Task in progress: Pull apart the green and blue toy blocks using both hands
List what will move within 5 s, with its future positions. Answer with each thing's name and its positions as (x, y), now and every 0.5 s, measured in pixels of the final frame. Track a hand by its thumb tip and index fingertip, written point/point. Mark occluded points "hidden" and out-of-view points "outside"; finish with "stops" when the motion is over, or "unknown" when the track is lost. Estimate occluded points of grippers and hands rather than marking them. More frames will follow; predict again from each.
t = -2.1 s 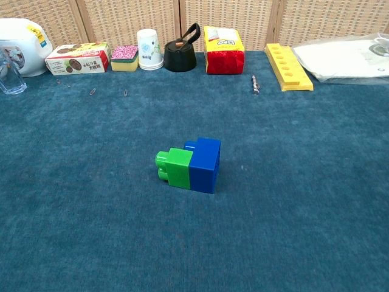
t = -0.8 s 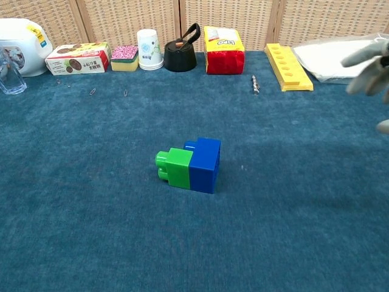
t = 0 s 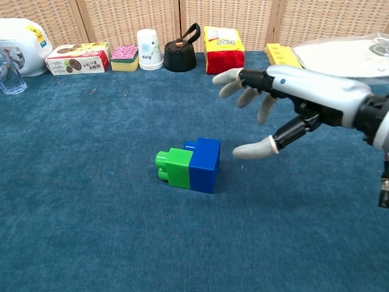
green toy block: (174, 168) (174, 168) (174, 168) (175, 167) (178, 163) (181, 162) (181, 162) (180, 157) (196, 133) (235, 96) (246, 86)
blue toy block: (201, 164) (201, 164) (201, 164) (201, 163) (202, 155) (204, 152) (204, 152) (204, 149) (221, 128) (263, 96) (274, 88)
left robot hand: outside outside outside outside outside outside outside outside outside (52, 116)/(73, 80) (133, 98)/(154, 64)
right robot hand: (234, 153)/(213, 81) (204, 165)/(190, 92) (190, 169)/(183, 99) (188, 171)/(182, 102) (195, 163)/(189, 98) (197, 169)/(189, 109) (198, 165)/(200, 127) (199, 161)/(204, 123) (215, 137)/(224, 102) (257, 100)/(268, 68) (266, 90)/(281, 59)

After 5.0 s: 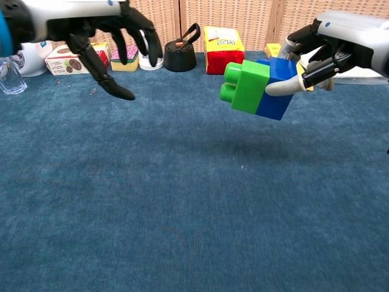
green toy block: (246, 86) (229, 83) (219, 84) (214, 80) (213, 75) (216, 70) (215, 68) (211, 59) (204, 48) (174, 41) (133, 60)
blue toy block: (274, 88) (259, 86) (249, 86) (244, 83) (244, 80) (247, 77) (247, 75) (246, 72) (251, 69) (267, 73) (281, 108)
left robot hand: (133, 98)/(154, 64) (163, 99)/(180, 66) (187, 97)/(195, 67) (214, 77)/(205, 59) (225, 65)/(212, 54) (227, 63)/(216, 49) (230, 61)/(218, 47) (227, 51)/(213, 34) (219, 40)/(206, 22) (185, 29)/(175, 15) (143, 53)/(146, 37)
right robot hand: (266, 90)/(281, 59) (251, 88)/(267, 57) (241, 88)/(257, 57) (235, 84)/(252, 54) (235, 79)/(253, 51) (238, 74)/(257, 48) (239, 71)/(257, 47) (243, 67)/(259, 44) (249, 64)/(266, 42) (268, 70)/(282, 47) (280, 113)/(288, 81)

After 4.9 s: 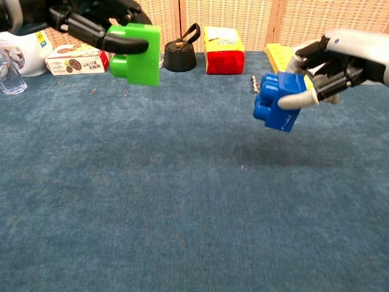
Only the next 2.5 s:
green toy block: (137, 54) (122, 86) (133, 109) (150, 130) (98, 148) (98, 148)
blue toy block: (280, 101) (284, 131) stops
left robot hand: (147, 46)/(150, 29) (132, 82)/(138, 65) (142, 109)/(147, 91) (153, 130)/(156, 111) (98, 97)/(111, 40) outside
right robot hand: (279, 103)/(289, 73) (286, 141)/(287, 101) (308, 141)/(286, 86) (336, 102)/(317, 40) (379, 77)/(372, 15) outside

